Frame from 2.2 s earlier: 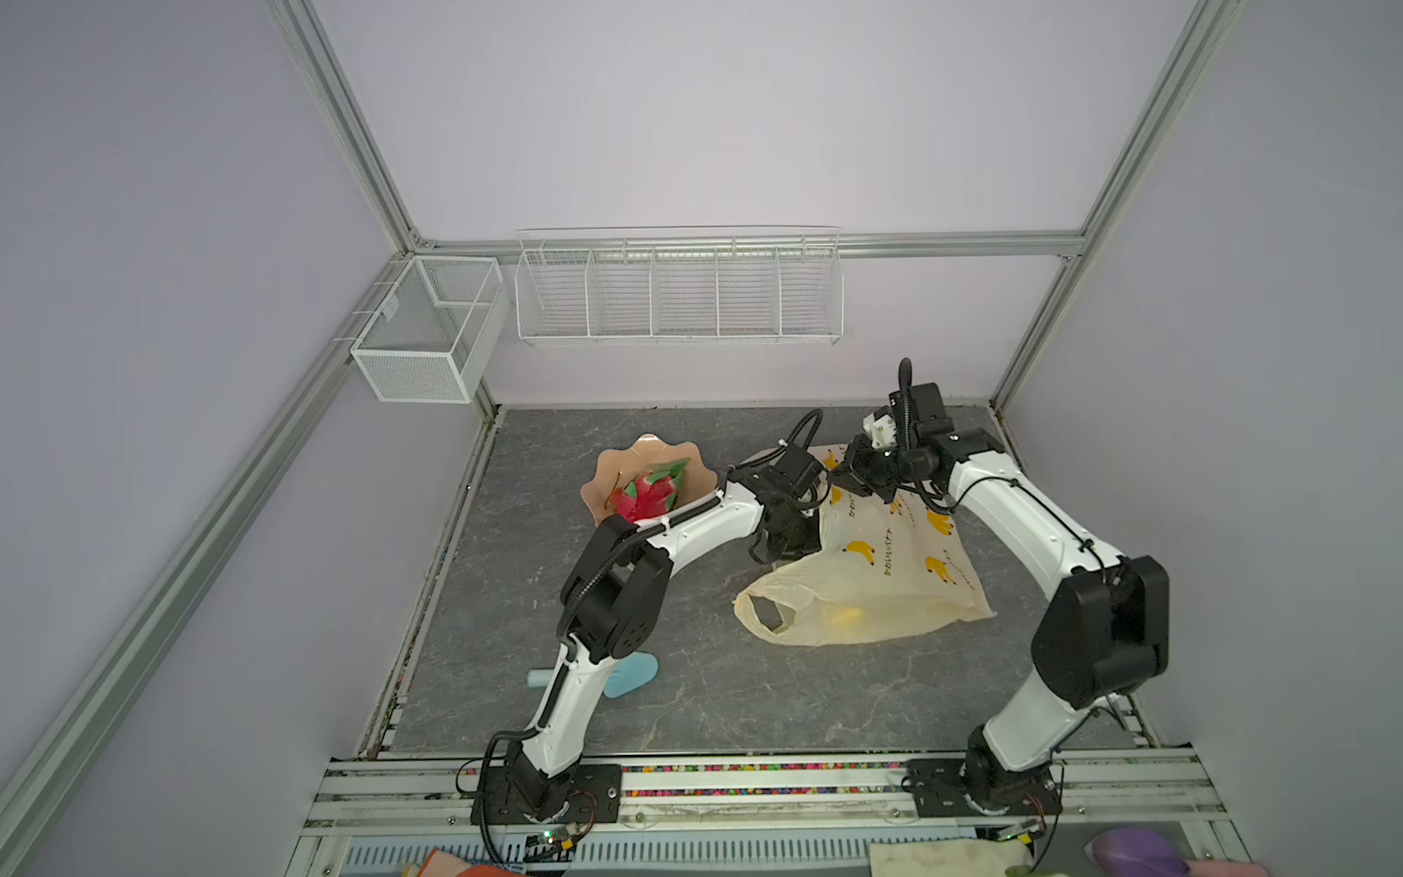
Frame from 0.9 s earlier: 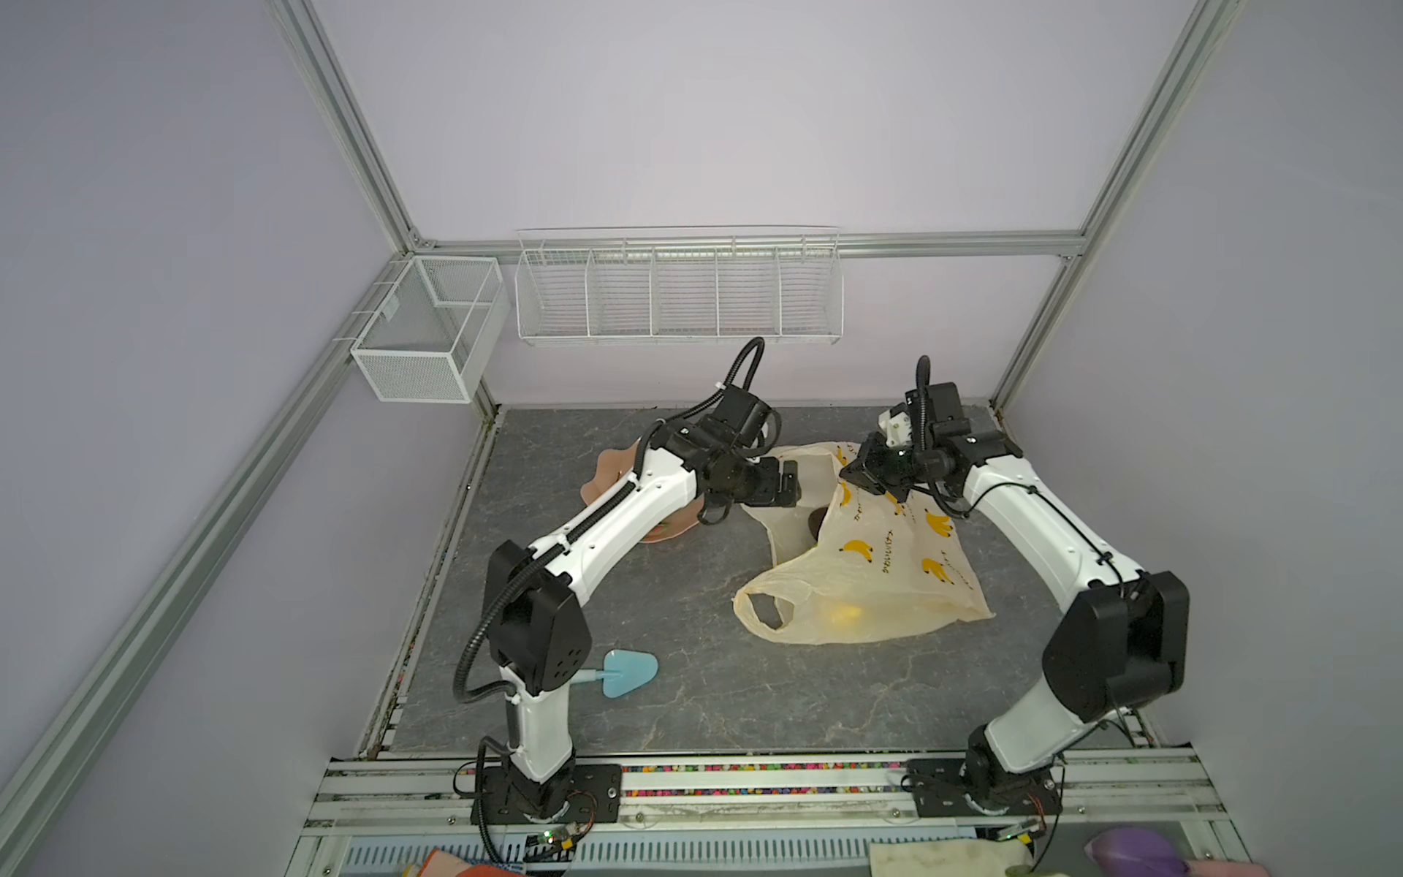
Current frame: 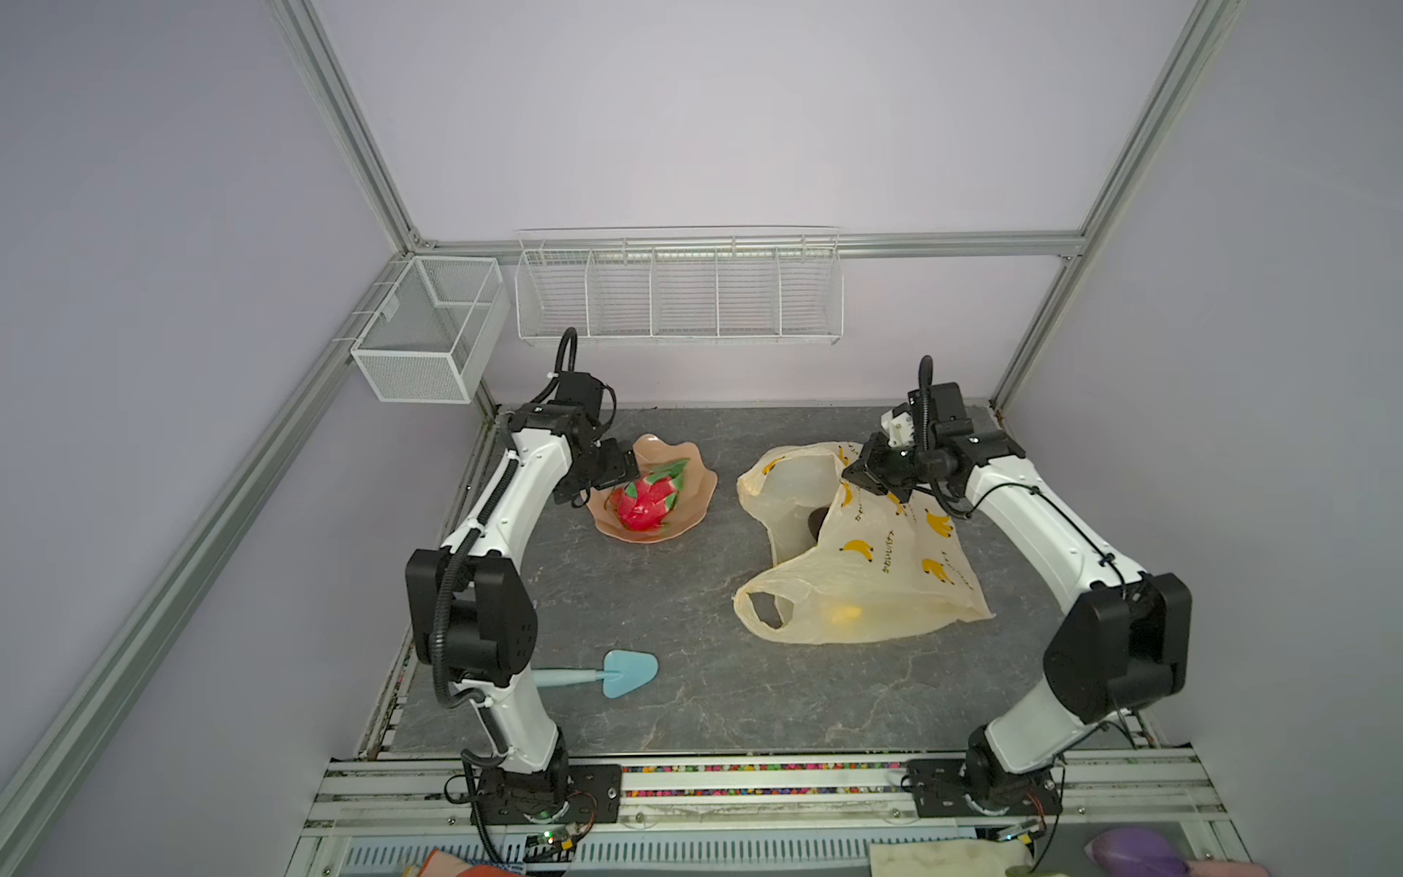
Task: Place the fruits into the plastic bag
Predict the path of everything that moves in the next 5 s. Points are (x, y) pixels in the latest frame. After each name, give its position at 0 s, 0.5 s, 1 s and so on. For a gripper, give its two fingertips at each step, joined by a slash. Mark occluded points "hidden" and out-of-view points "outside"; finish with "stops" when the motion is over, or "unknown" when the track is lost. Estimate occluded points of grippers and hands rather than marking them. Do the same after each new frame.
red dragon fruit: (647, 498) (647, 498) (647, 498) (647, 498) (649, 495) (653, 488) (653, 485) (706, 532) (722, 544) (700, 557) (719, 560)
robot's left gripper: (581, 493)/(632, 476) (606, 484)/(656, 483) (624, 494)/(671, 504) (626, 496)/(669, 506) (627, 495)/(669, 506) (632, 485)/(674, 492) (624, 483)/(666, 481) (679, 534)/(721, 538) (692, 539)/(735, 549) (669, 552)/(714, 571) (696, 544)/(735, 574)

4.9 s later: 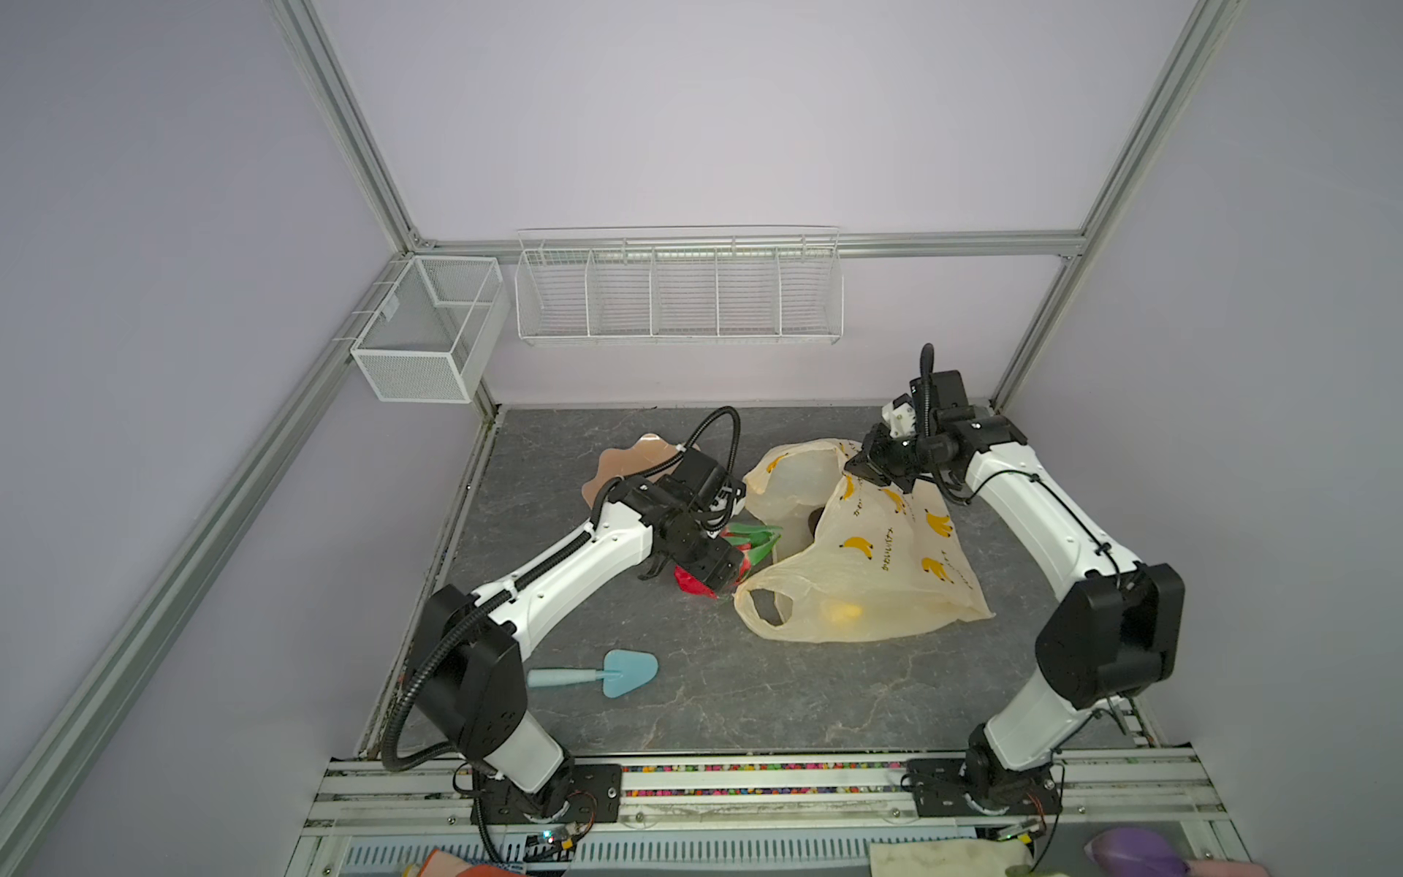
red dragon fruit: (715, 561) (743, 553) (770, 542) (796, 530) (817, 524) (810, 512) (809, 523) (817, 522) (824, 518) stops
robot's left gripper: (692, 547)/(731, 575) (725, 531)/(758, 565) (764, 515)/(795, 544) (794, 518)/(832, 531) (814, 519)/(854, 519) (792, 505)/(835, 498) (793, 520)/(835, 509) (815, 526)/(856, 514) (811, 528)/(858, 510) (798, 523)/(848, 509) (759, 485)/(814, 476)

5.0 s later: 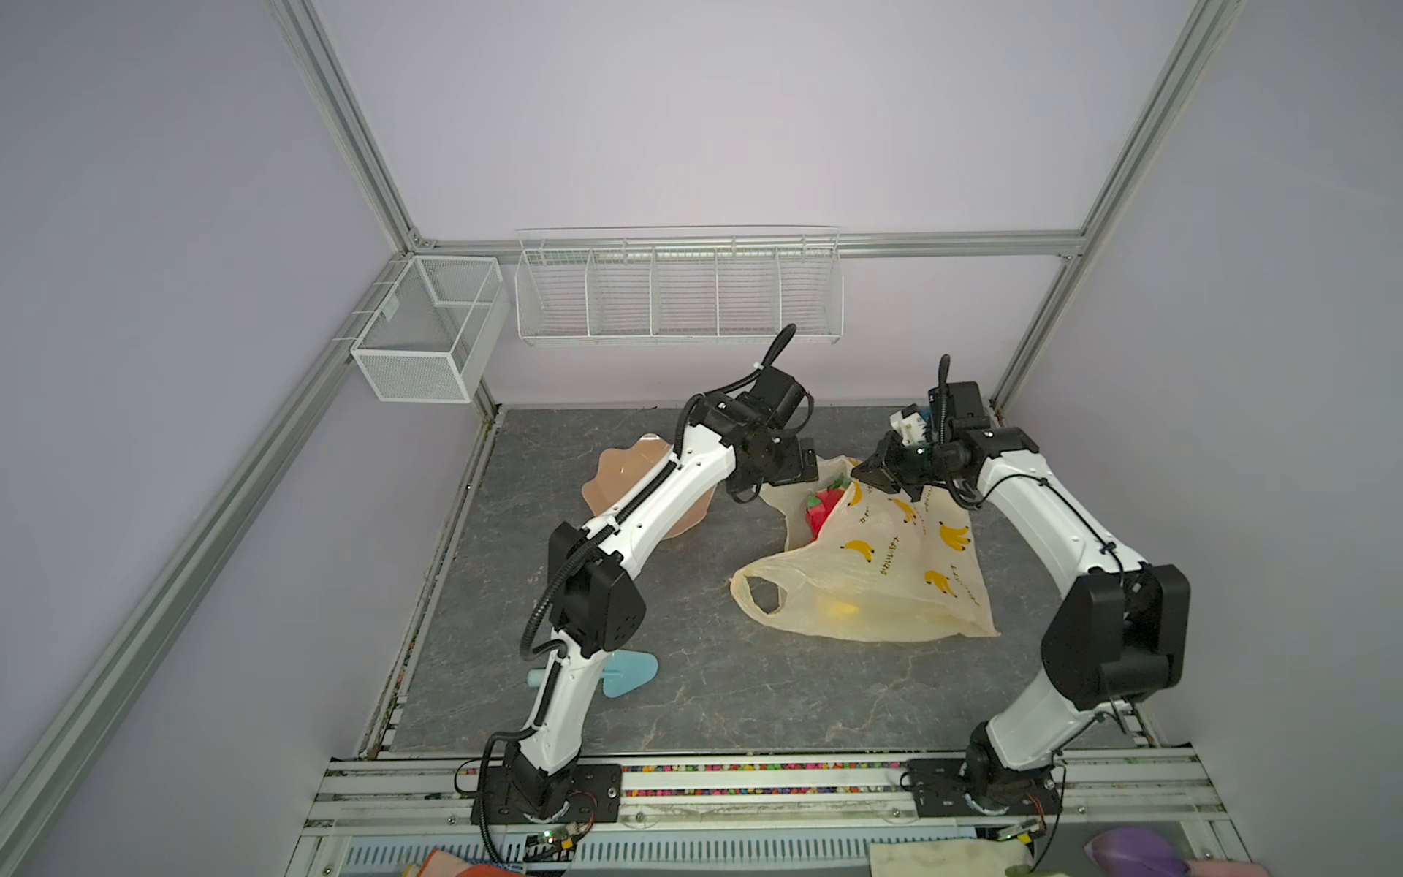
small red-orange fruit: hidden (645, 500) (645, 500) (645, 500) (645, 499) (647, 495) (666, 478) (724, 489) (770, 521) (816, 543) (855, 531)
robot's left gripper: (755, 484)/(810, 475) (649, 483)/(703, 474) (631, 500)/(663, 494) (636, 506)/(664, 499) (635, 514)/(661, 509) (639, 505)/(658, 501) (641, 496)/(657, 493) (728, 495)/(742, 496) (773, 527)/(786, 530) (825, 565)/(838, 569) (860, 566)/(889, 577)

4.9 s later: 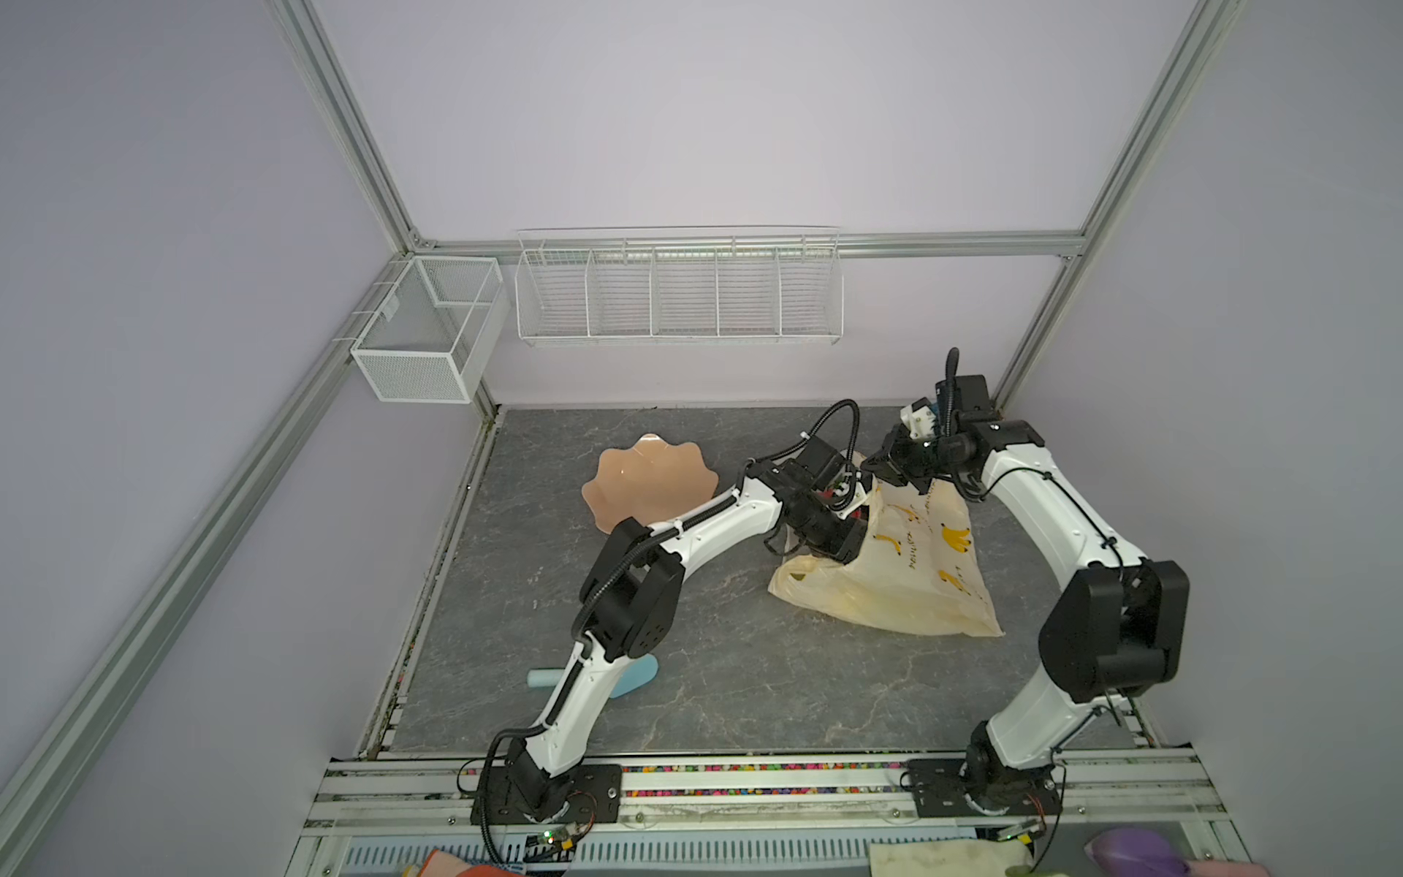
robot's left gripper: (860, 560)/(881, 568) (842, 560)/(883, 577) (781, 528)/(827, 543) (748, 543)/(791, 566) (760, 553)/(782, 580) (770, 574)/(771, 575) (777, 565)/(778, 566) (777, 564)/(778, 565) (778, 563)/(779, 564) (777, 564)/(778, 565) (752, 522)/(753, 522)
robot's right gripper: (860, 467)/(861, 468) (857, 470)/(858, 472) (857, 470)/(858, 471) (857, 470)/(858, 472) (858, 473)/(859, 475) (849, 436)/(872, 455) (797, 417)/(826, 413) (766, 473)/(790, 450) (763, 485)/(783, 455) (765, 484)/(777, 464) (785, 443)/(787, 442)

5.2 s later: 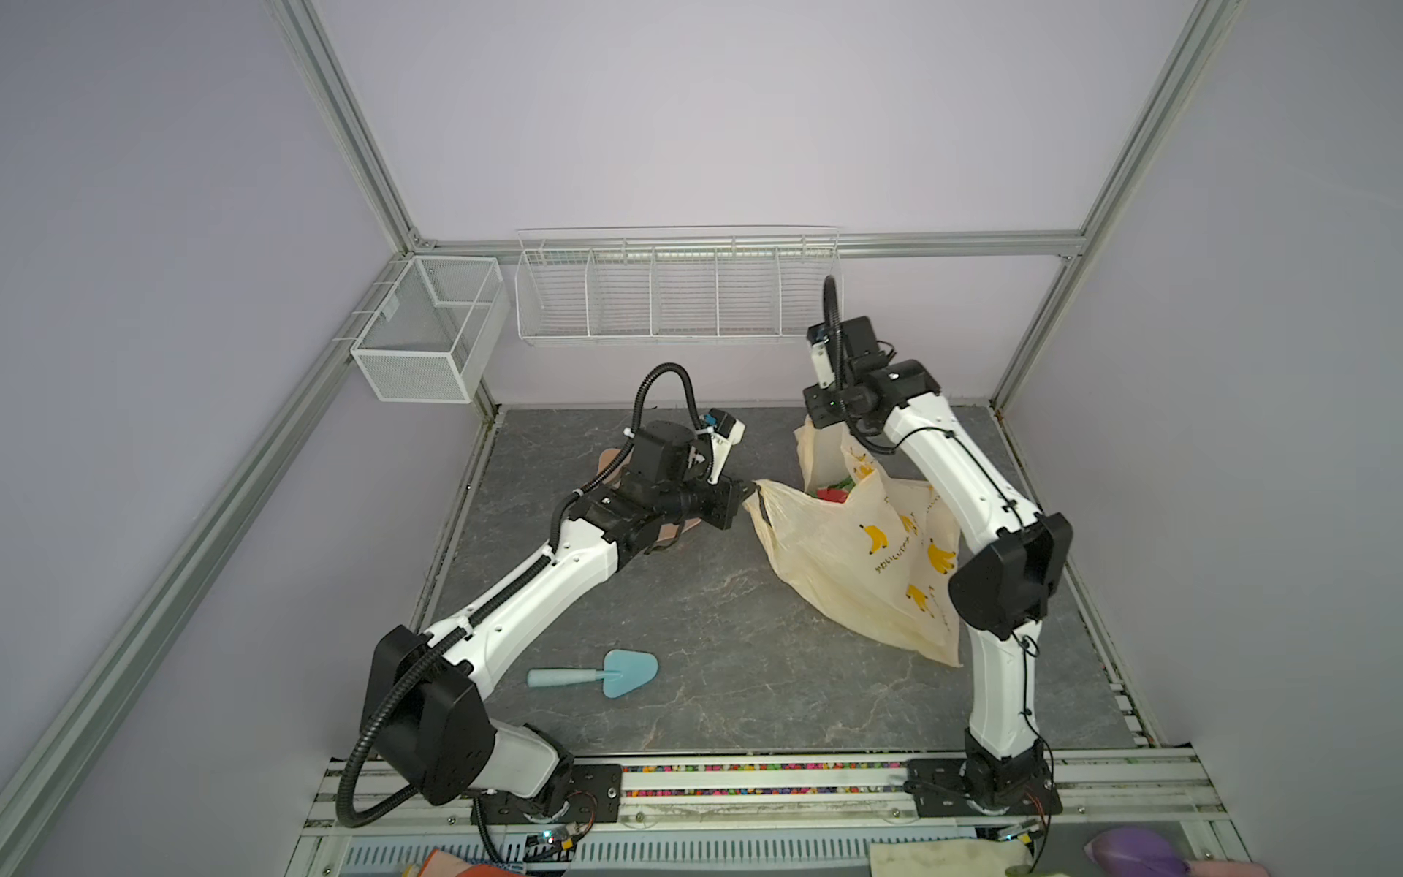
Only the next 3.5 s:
banana-print plastic bag: (868, 546) (813, 489) (809, 465) (802, 473) stops
robot's left gripper: (752, 486)/(753, 486) (742, 355)/(743, 355) (722, 345)/(723, 345) (705, 355)/(736, 366) (602, 374)/(668, 382) (502, 513)/(561, 491) (517, 533)/(573, 520) (531, 518)/(585, 510)
robot's right gripper: (823, 401)/(825, 400) (904, 345)/(906, 345) (919, 361)/(921, 361) (897, 376)/(930, 386) (975, 384)/(1030, 403) (942, 546)/(994, 558) (926, 525)/(975, 531) (927, 520)/(975, 527)

